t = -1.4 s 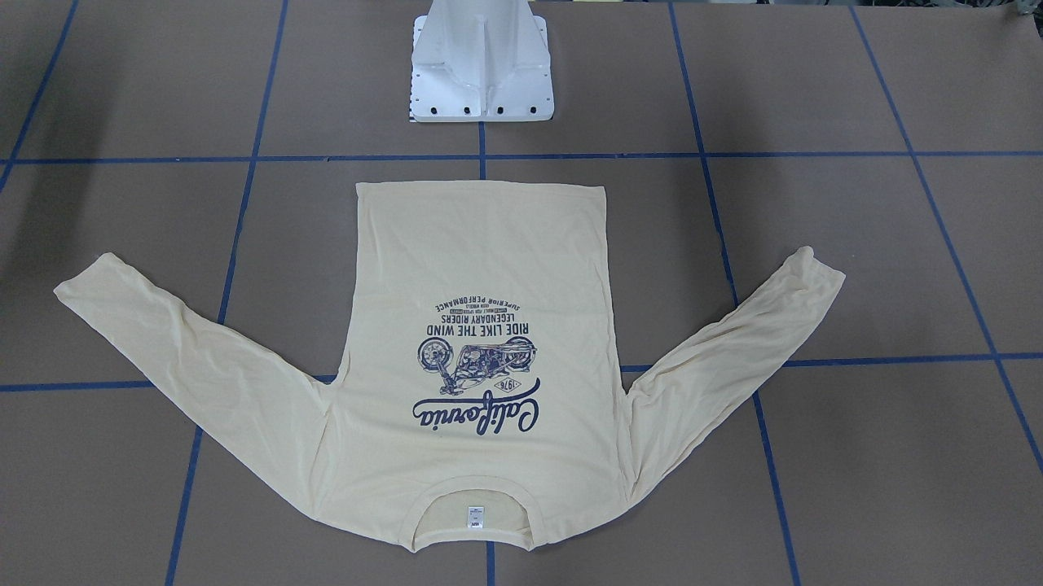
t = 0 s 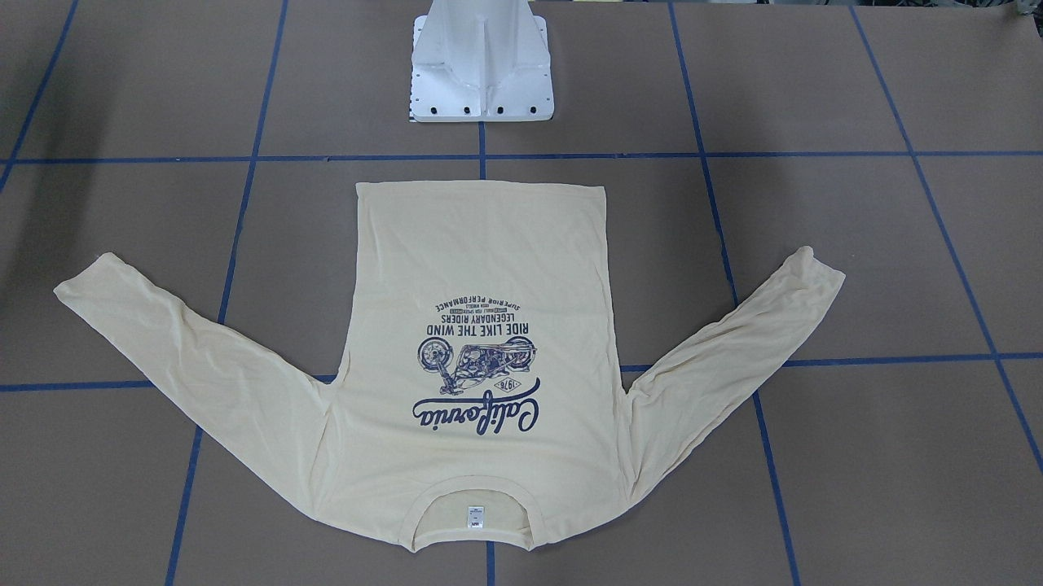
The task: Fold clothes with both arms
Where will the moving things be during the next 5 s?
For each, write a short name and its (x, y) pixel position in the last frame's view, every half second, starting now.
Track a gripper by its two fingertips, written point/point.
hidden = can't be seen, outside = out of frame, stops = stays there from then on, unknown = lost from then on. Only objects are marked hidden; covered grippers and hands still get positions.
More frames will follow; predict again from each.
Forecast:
robot's right gripper: outside outside outside outside (43, 265)/outside (83, 284)/(30, 291) (84, 290)/(43, 294) (84, 292)/(49, 295) (82, 293)/(58, 296) (84, 289)/(83, 289) (129, 283)/(128, 283)

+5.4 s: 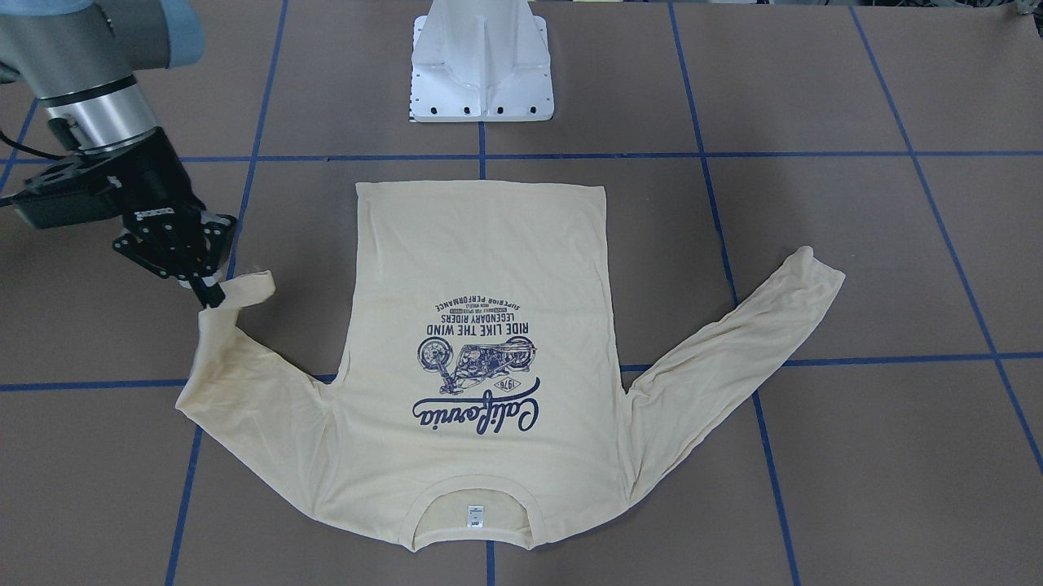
cream long-sleeve printed shirt: (484, 376) (495, 377) (505, 377) stops
robot's left gripper: outside outside outside outside outside outside/(982, 206) (964, 246)/(896, 218) (926, 264)/(862, 246) (876, 274)/(821, 257) (834, 268)/(794, 253) (822, 264)/(789, 251)
robot's right gripper: (255, 311)/(253, 312) (465, 370)/(463, 370) (597, 385)/(595, 384) (694, 360)/(656, 351) (739, 327)/(649, 305) (570, 317)/(485, 304) (316, 277)/(232, 283) (142, 254)/(67, 271) (76, 241)/(3, 259) stops

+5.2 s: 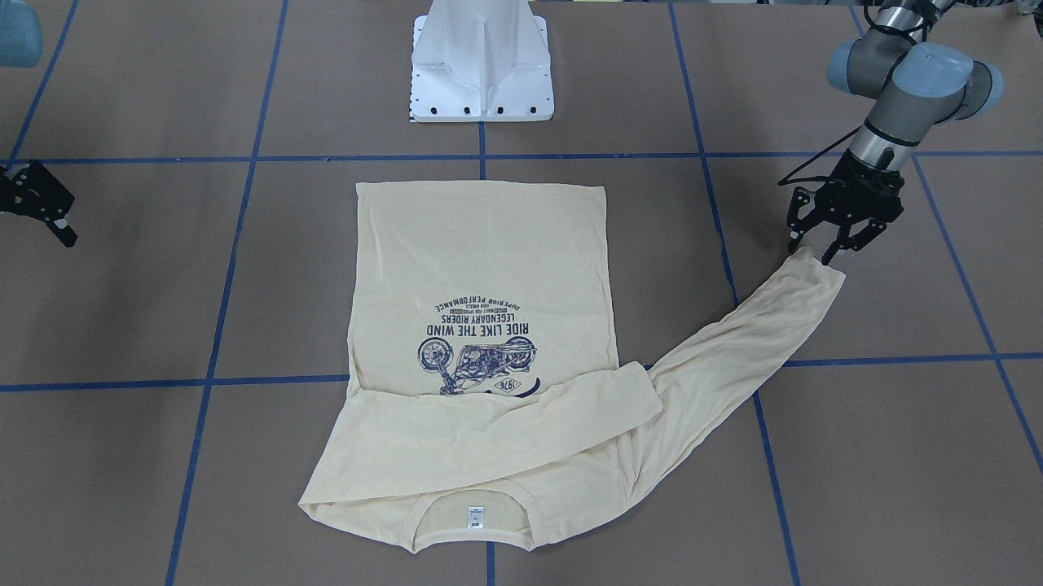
cream long-sleeve printed shirt: (510, 378) (510, 378) (510, 378) (502, 378) (493, 379) (488, 378) stops
robot's left gripper: (822, 264)/(789, 251) (807, 260)/(805, 259) (797, 251)/(797, 251) (723, 275)/(722, 274) (598, 303)/(597, 303) (452, 398)/(452, 398) (348, 392)/(313, 394) (388, 369)/(309, 362) (551, 317)/(488, 298) (659, 237)/(602, 221) (638, 191)/(591, 185)
robot's right gripper: (71, 245)/outside (72, 245)/outside (73, 244)/(0, 261) (73, 245)/(1, 261) (74, 245)/(1, 262) (74, 245)/(1, 262) (76, 245)/(3, 263) (94, 249)/(24, 265) (187, 241)/(123, 254) (299, 203)/(240, 207) (351, 179)/(298, 179)

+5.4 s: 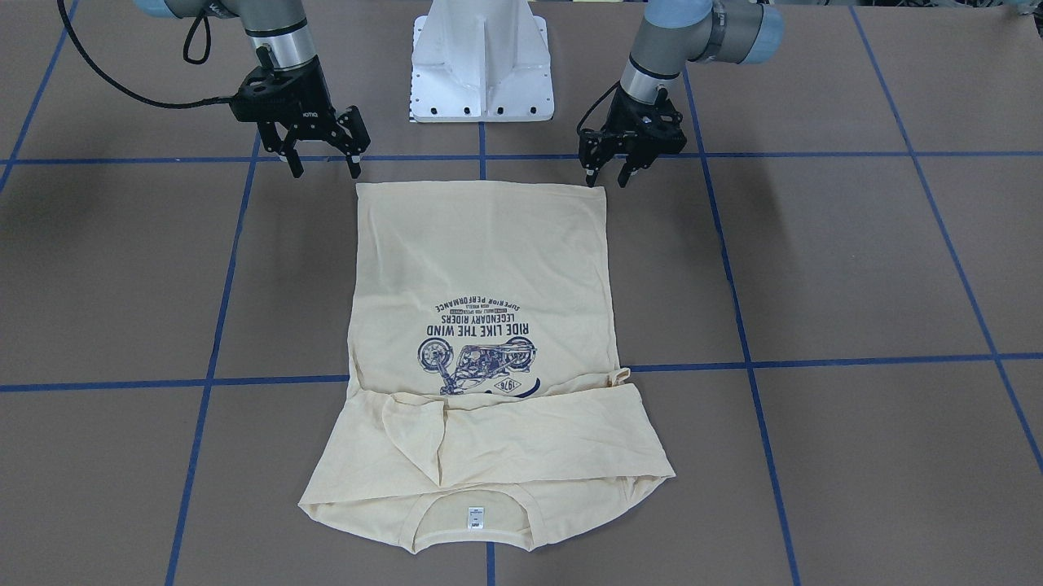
cream long-sleeve printed shirt: (484, 378) (484, 378) (484, 378) (484, 378) (484, 378) (484, 378) (484, 378) (484, 378) (484, 378) (483, 371) (480, 274)
robot's left gripper: (623, 185)/(586, 185) (606, 188)/(591, 188) (605, 191)/(591, 191) (597, 191)/(597, 191) (597, 191)/(597, 191) (596, 189)/(595, 189) (595, 188)/(594, 188) (595, 188)/(595, 188) (594, 187)/(594, 187) (585, 154)/(584, 154) (579, 39)/(579, 39)
robot's right gripper: (355, 177)/(302, 177) (355, 178)/(302, 177) (357, 177)/(304, 177) (359, 176)/(306, 176) (364, 178)/(312, 178) (377, 186)/(333, 184) (371, 191)/(345, 189) (373, 191)/(351, 190) (370, 189)/(369, 189) (369, 166)/(368, 166) (343, 71)/(343, 71)

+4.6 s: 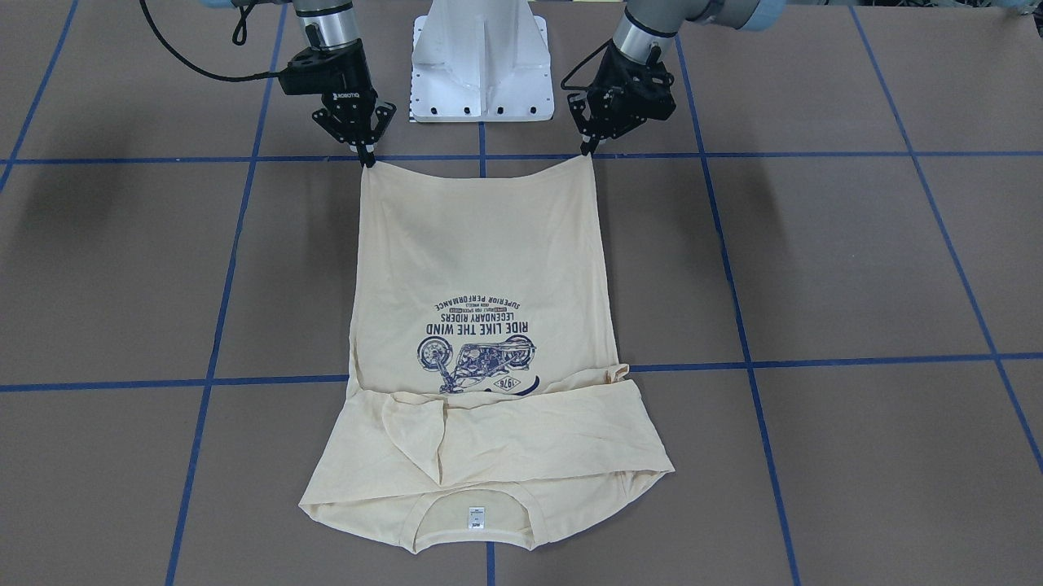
cream long-sleeve printed shirt: (482, 370) (479, 248) (482, 276) (484, 300) (485, 310) (486, 319) stops
robot's left gripper: (582, 134)/(581, 134) (579, 30)/(579, 29) (582, 112)/(582, 112) (618, 181)/(618, 181) (644, 258)/(643, 258) (652, 337)/(652, 337) (651, 351)/(628, 348) (684, 287)/(624, 274) (635, 253)/(587, 242) (611, 253)/(584, 248) (596, 249)/(594, 248)
robot's right gripper: (362, 151)/(362, 151) (342, 60)/(341, 60) (363, 133)/(363, 133) (357, 214)/(357, 214) (348, 268)/(348, 268) (337, 335)/(336, 335) (347, 361)/(326, 359) (337, 339)/(270, 341) (317, 325)/(249, 330) stops

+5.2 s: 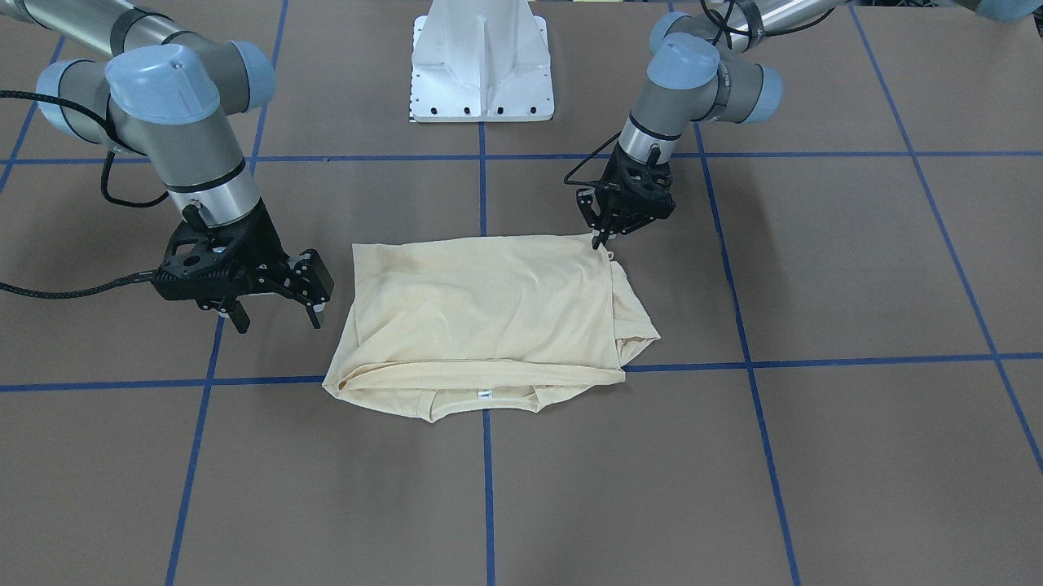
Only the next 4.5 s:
cream long-sleeve printed shirt: (486, 321) (513, 336) (545, 365) (587, 418) (598, 431) stops
robot's left gripper: (596, 248)/(595, 248) (633, 280)/(633, 280) (693, 421)/(692, 421) (727, 535)/(722, 533) (770, 514)/(714, 496) (789, 491)/(716, 468) (784, 487)/(712, 465) stops
robot's right gripper: (317, 325)/(249, 329) (319, 324)/(251, 329) (324, 322)/(257, 327) (329, 320)/(263, 325) (394, 325)/(331, 326) (491, 360)/(438, 349) (496, 368)/(470, 363) (496, 378)/(470, 374) (495, 381)/(474, 377) (495, 378)/(488, 376)

